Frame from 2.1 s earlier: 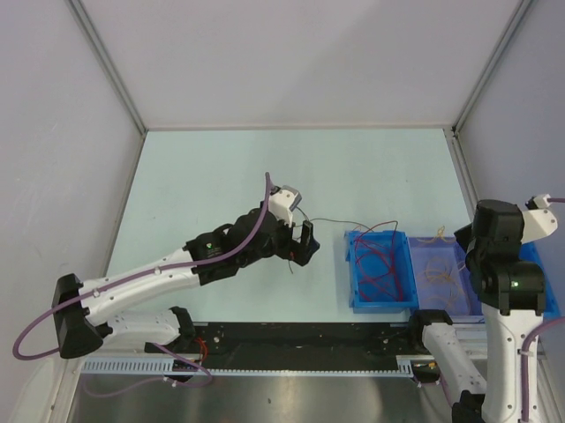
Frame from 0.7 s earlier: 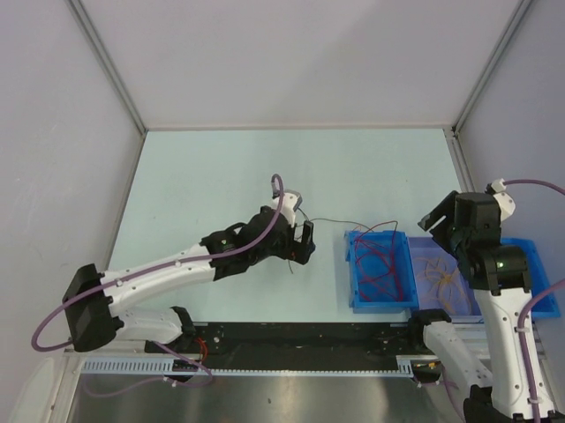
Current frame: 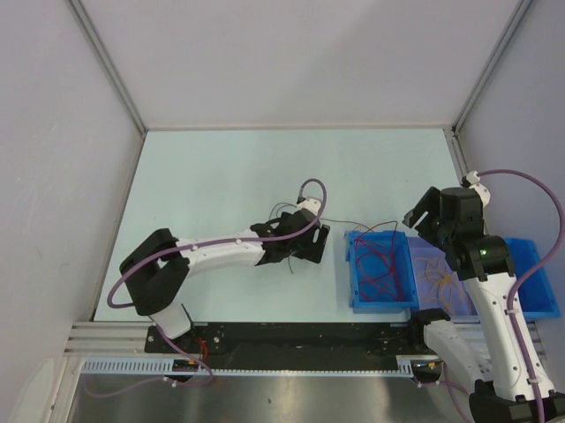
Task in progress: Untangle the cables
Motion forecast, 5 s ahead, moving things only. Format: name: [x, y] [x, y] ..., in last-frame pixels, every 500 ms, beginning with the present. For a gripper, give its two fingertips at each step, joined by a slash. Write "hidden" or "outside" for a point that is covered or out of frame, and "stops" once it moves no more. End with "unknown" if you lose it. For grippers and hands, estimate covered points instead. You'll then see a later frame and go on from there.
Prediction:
thin dark cable: [305, 227] [305, 227] [306, 227] [312, 220] [319, 202] [304, 173] [308, 208] [310, 197] [309, 198] [313, 199] [326, 200]
robot's left gripper: [294, 242]/[320, 251] [288, 241]/[310, 247] [299, 246]/[301, 246] [306, 237]/[306, 237] [317, 158]/[317, 158] [283, 134]/[283, 134] [296, 153]/[296, 153] [295, 152]/[295, 152] [295, 152]/[295, 152] [292, 155]/[292, 155] [272, 186]/[299, 198]
robot's right gripper: [408, 216]/[431, 231] [402, 216]/[425, 230] [401, 216]/[424, 231] [400, 217]/[423, 231] [396, 218]/[419, 231] [380, 217]/[401, 227] [337, 222]/[357, 223] [317, 214]/[337, 213] [305, 209]/[321, 208] [311, 204]/[311, 204] [327, 185]/[327, 185]

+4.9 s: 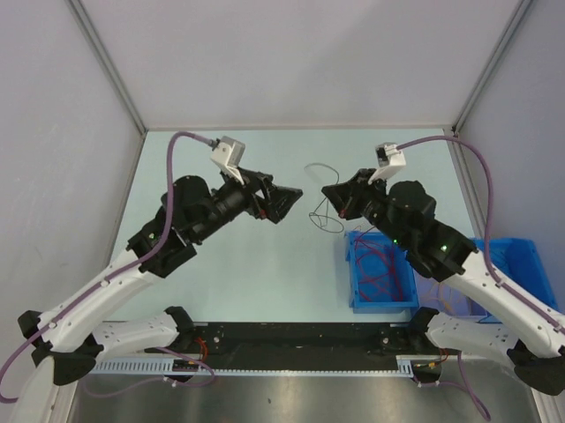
thin dark cable: [328, 201] [321, 197] [327, 209] [323, 205] [324, 210] [321, 213] [315, 221] [313, 221] [314, 219] [314, 218] [315, 211]
robot's left gripper: [274, 177]/[301, 189] [276, 211]/[300, 221] [287, 228]/[306, 239] [293, 221]/[311, 232] [306, 211]/[321, 220] [316, 205]/[316, 205] [306, 187]/[306, 187] [303, 196]/[303, 196] [306, 192]/[306, 192] [306, 190]/[306, 190] [287, 188]/[294, 188]
robot's right gripper: [325, 188]/[325, 188] [328, 178]/[328, 178] [330, 177]/[330, 177] [329, 177]/[329, 177] [329, 179]/[329, 179] [330, 181]/[330, 181] [359, 168]/[386, 177] [337, 194]/[352, 194] [323, 209]/[331, 208] [313, 222]/[319, 220] [311, 222]/[311, 222]

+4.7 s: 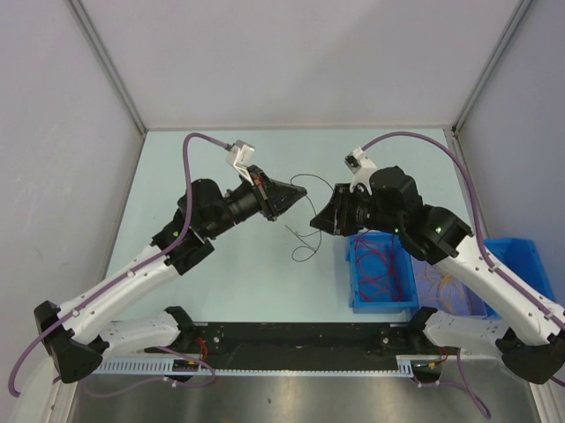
thin dark cable: [313, 217] [316, 209] [319, 201] [331, 184] [381, 156] [451, 152] [500, 181] [519, 205] [484, 194] [400, 202] [381, 236]
robot's left gripper: [305, 190]/[305, 190] [276, 191]/[289, 189] [264, 218]/[280, 213] [256, 236]/[272, 233] [257, 248]/[270, 247] [259, 255]/[271, 254] [262, 258]/[274, 257] [265, 263]/[277, 263] [268, 265]/[280, 266] [268, 263]/[280, 264] [270, 259]/[281, 260]
robot's right gripper: [311, 223]/[315, 222] [311, 223]/[311, 223] [305, 201]/[305, 201] [316, 149]/[316, 149] [383, 105]/[383, 105] [465, 89]/[465, 89] [554, 107]/[554, 107] outside [510, 108]/[510, 108] [433, 110]/[462, 104] [444, 80]/[449, 79]

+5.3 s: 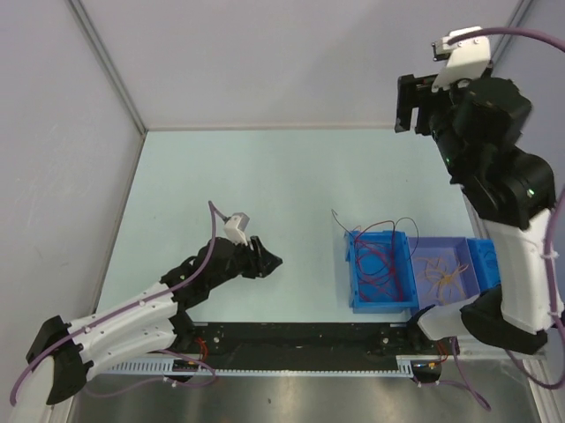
thin dark cable: [380, 245] [380, 245] [380, 245] [378, 244] [379, 235] [397, 186] [459, 144] [479, 186] [481, 206] [455, 247] [446, 259]
robot's right gripper: [399, 95]/[443, 87] [418, 177]/[445, 189] [403, 212]/[426, 225] [402, 223]/[419, 235] [409, 217]/[409, 217] [430, 134]/[430, 134] [491, 93]/[491, 93] [531, 116]/[531, 116] [534, 158]/[534, 158] [494, 207]/[494, 207] [486, 221]/[486, 221]

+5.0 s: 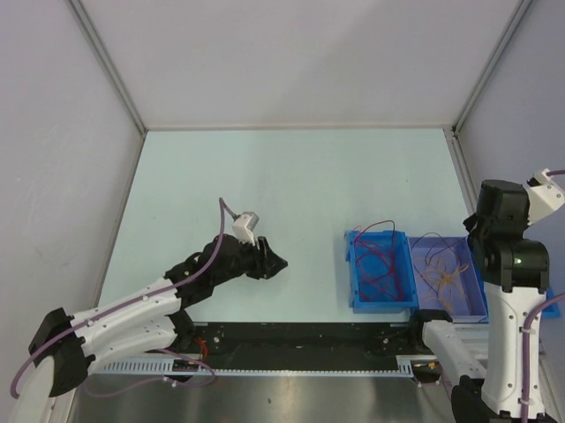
thin dark cable: [446, 259] [440, 267] [439, 270] [438, 273] stops
robot's left gripper: [277, 261]/[287, 263] [282, 265]/[291, 267] [282, 265]/[291, 268] [283, 266]/[292, 268] [287, 262]/[297, 264] [287, 263]/[297, 265] [287, 262]/[297, 264] [279, 254]/[292, 256] [259, 243]/[286, 249] [238, 237]/[267, 240] [200, 231]/[232, 230]
robot's right gripper: [486, 221]/[486, 221] [484, 250]/[484, 250] [474, 249]/[474, 249] [443, 248]/[443, 248] [439, 253]/[439, 253] [438, 246]/[439, 247] [433, 221]/[442, 230] [392, 207]/[405, 214] [362, 209]/[395, 215] [382, 201]/[417, 209] [377, 205]/[412, 211]

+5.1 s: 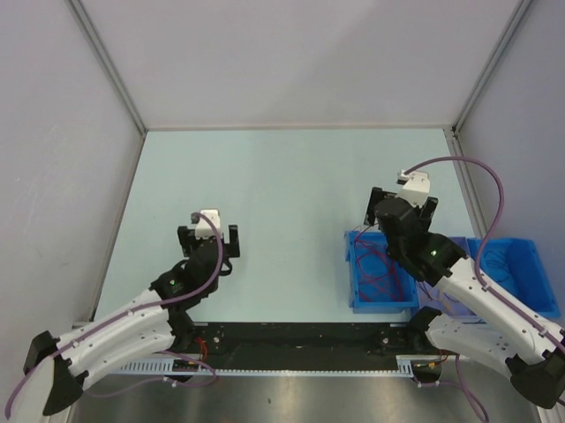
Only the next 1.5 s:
robot's left gripper: [198, 232]/[230, 231] [166, 224]/[197, 215] [169, 225]/[197, 219] [172, 217]/[202, 213]

